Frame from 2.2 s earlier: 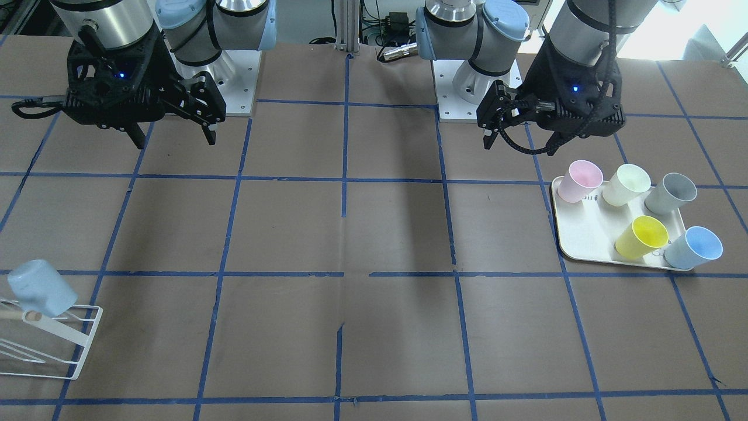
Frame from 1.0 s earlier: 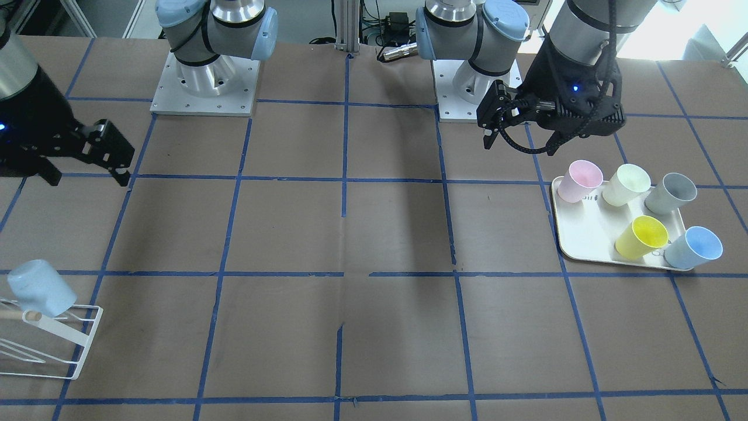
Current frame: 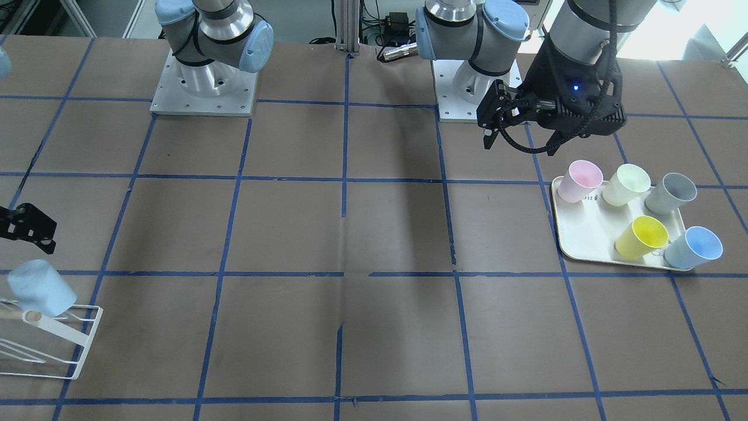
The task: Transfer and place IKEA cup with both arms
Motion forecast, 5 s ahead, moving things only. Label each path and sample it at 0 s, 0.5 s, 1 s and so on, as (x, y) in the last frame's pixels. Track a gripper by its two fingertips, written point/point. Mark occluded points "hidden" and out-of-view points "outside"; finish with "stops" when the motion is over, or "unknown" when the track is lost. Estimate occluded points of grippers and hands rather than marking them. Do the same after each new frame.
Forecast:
light blue cup: (42, 288) (42, 288) (42, 288) (38, 286) (32, 284) (27, 282) (41, 243) (61, 193) (120, 156) (167, 128) (195, 109)
robot's left gripper: (545, 152)/(488, 146) (545, 152)/(488, 146) (545, 152)/(488, 146) (545, 152)/(488, 146) (545, 151)/(488, 146) (545, 151)/(488, 146) (543, 150)/(487, 144) (541, 146)/(485, 141) (536, 144)/(485, 138) (553, 138)/(515, 128) (492, 149)/(474, 128)
robot's right gripper: (51, 248)/outside (52, 261)/outside (60, 274)/(5, 283) (63, 278)/(11, 287) (58, 280)/(18, 286) (45, 272)/(4, 278) (33, 229)/outside (68, 175)/(30, 186) (135, 134)/(111, 150) (176, 114)/(167, 131) (190, 97)/(194, 110)

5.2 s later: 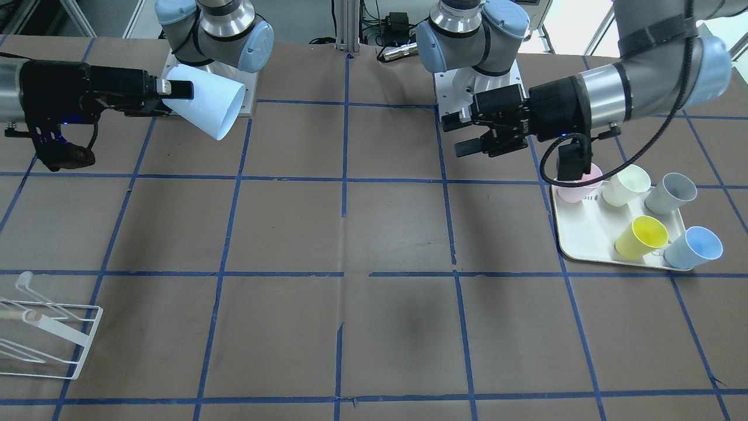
light blue cup: (207, 101) (237, 93) (267, 86) (284, 84) (290, 86) (294, 89) (298, 91) (318, 100) (339, 109) (360, 118) (461, 157)
robot's left gripper: (450, 150)/(438, 126) (380, 148)/(374, 117) (338, 126)/(334, 86) (332, 137)/(330, 101) (311, 123)/(311, 85) (311, 120)/(311, 85) (306, 112)/(306, 99) (305, 104)/(305, 102) (308, 104)/(308, 102) (369, 134)/(368, 133) (482, 180)/(481, 179)
robot's right gripper: (195, 91)/(201, 102) (235, 76)/(238, 89) (267, 69)/(266, 88) (274, 68)/(275, 92) (285, 74)/(286, 97) (289, 78)/(289, 100) (289, 76)/(290, 99) (284, 68)/(285, 99) (267, 74)/(272, 105) (225, 80)/(236, 112) (227, 79)/(234, 112)

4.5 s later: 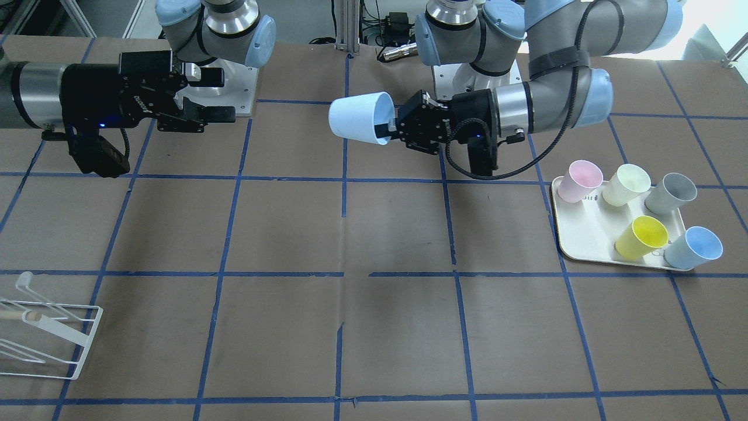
light blue cup: (361, 118) (466, 159) (553, 195) (595, 217) (592, 225) (589, 233) stops
robot's left gripper: (374, 136)/(373, 135) (487, 181)/(486, 180) (580, 204)/(578, 203) (616, 228)/(615, 227) (608, 238)/(607, 237) (605, 244)/(603, 243) (602, 247)/(600, 246) (623, 249)/(597, 236) (618, 223)/(574, 206) (562, 175)/(510, 164) (547, 140)/(492, 139)
robot's right gripper: (225, 80)/(236, 112) (228, 80)/(234, 112) (246, 95)/(227, 117) (251, 123)/(208, 133) (208, 139)/(153, 138) (192, 164)/(132, 157) (216, 166)/(153, 161) (222, 150)/(160, 147) (216, 152)/(155, 148) stops

